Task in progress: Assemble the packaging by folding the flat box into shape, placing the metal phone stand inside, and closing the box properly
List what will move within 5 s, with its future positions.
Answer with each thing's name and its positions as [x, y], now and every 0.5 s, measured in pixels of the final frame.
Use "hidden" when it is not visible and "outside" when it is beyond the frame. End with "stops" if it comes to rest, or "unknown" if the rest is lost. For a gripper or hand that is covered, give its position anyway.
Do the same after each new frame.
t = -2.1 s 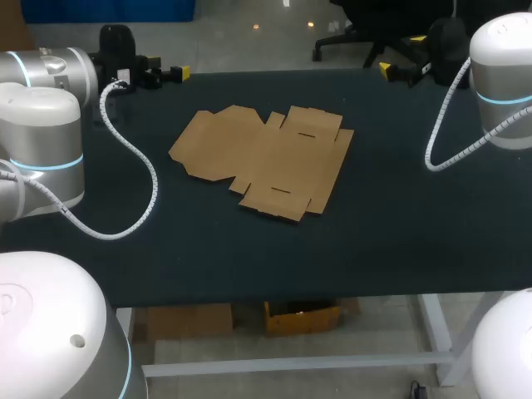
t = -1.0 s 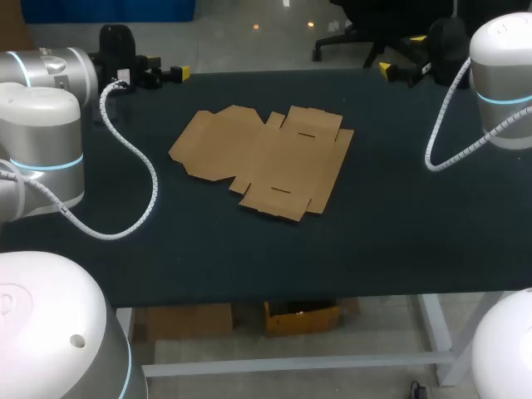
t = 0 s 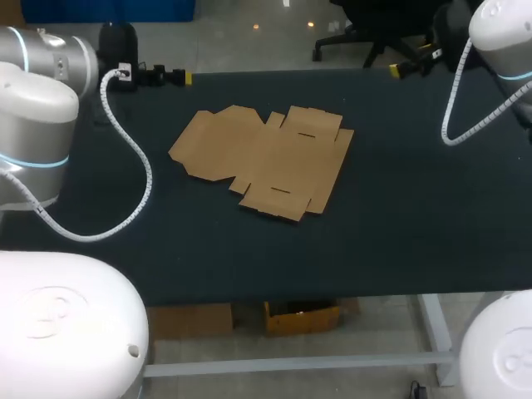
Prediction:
robot's left gripper: [169, 76] [170, 92] [168, 97] [170, 96] [170, 105] [173, 116] [174, 125] [173, 128] [171, 129] [170, 130] [168, 132]
robot's right gripper: [412, 60] [424, 77] [431, 82] [431, 83] [421, 90] [403, 97] [390, 100] [374, 100] [365, 102] [353, 107] [347, 110]

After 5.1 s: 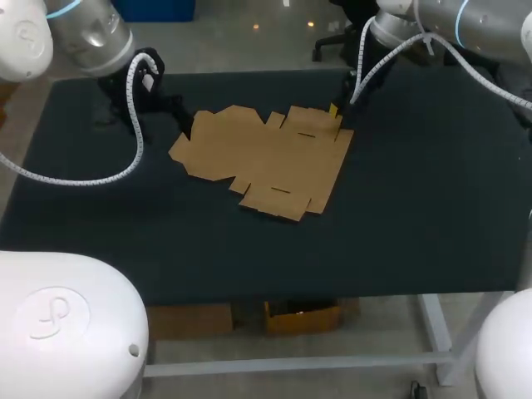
robot's right gripper: [347, 110] [341, 110] [335, 113] [331, 115] [333, 120] [340, 121] [341, 124] [343, 123] [344, 122] [343, 121] [355, 124]

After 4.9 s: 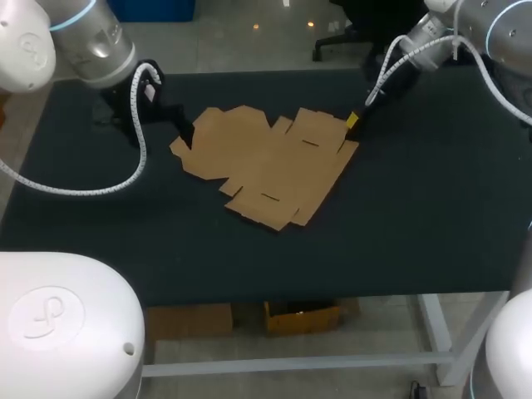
flat brown cardboard box: [267, 164] [267, 165] [267, 165] [267, 165] [266, 166] [268, 165] [272, 164] [277, 162] [281, 161] [285, 161] [288, 162]
robot's right gripper: [353, 123] [354, 125] [348, 121] [342, 124] [341, 127] [343, 129] [348, 129] [355, 133] [362, 135] [371, 141] [371, 146]

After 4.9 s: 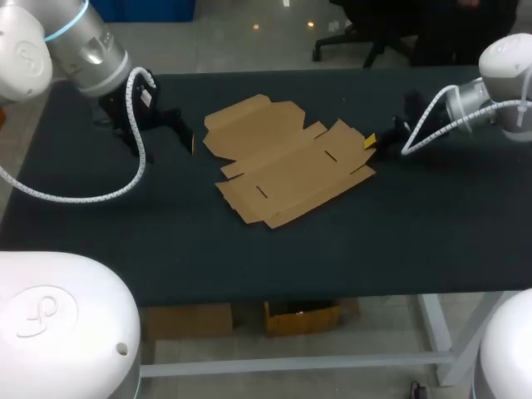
robot's left gripper: [169, 150] [170, 151] [175, 152] [179, 151] [182, 150] [188, 155] [186, 151] stops
robot's right gripper: [371, 145] [375, 150] [383, 137] [381, 134] [376, 132] [370, 135] [363, 141] [360, 145] [365, 152] [368, 162] [367, 169]

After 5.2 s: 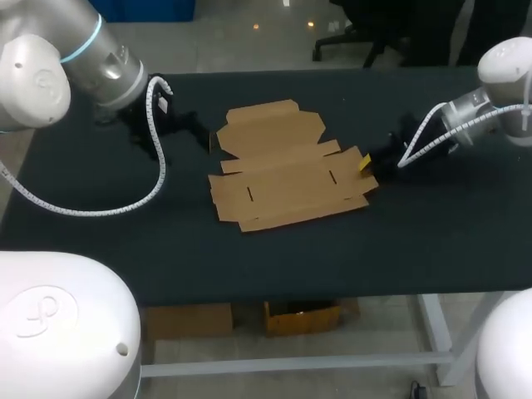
flat brown cardboard box: [290, 169] [290, 169] [290, 169] [290, 169] [290, 169] [290, 169] [291, 171] [292, 177] [293, 182] [293, 186] [295, 193]
robot's left gripper: [186, 151] [186, 151] [186, 151] [186, 151] [186, 151] [186, 151] [186, 151] [186, 151] [187, 151] [180, 157] [178, 160]
robot's right gripper: [369, 171] [382, 157] [381, 149] [371, 151] [366, 153] [361, 157] [360, 166] [363, 181] [367, 188] [368, 193] [371, 200]

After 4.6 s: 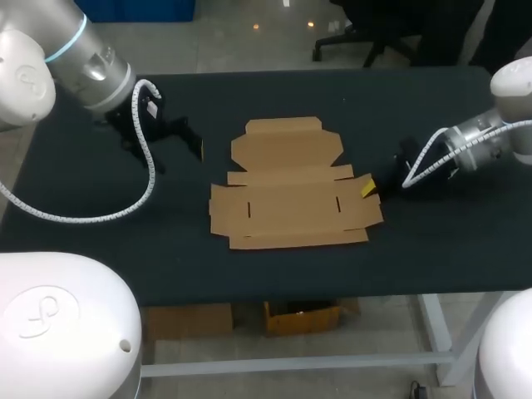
flat brown cardboard box: [293, 187] [295, 194] [297, 201] [297, 203] stops
robot's left gripper: [179, 158] [179, 161] [178, 161] [178, 162] [177, 163] [178, 163] [180, 163] [179, 161] [178, 153] [180, 145] [178, 150]
robot's right gripper: [369, 195] [372, 202] [375, 209] [375, 214] [375, 215] [376, 215] [383, 207] [396, 198] [404, 186] [407, 173] [406, 170]

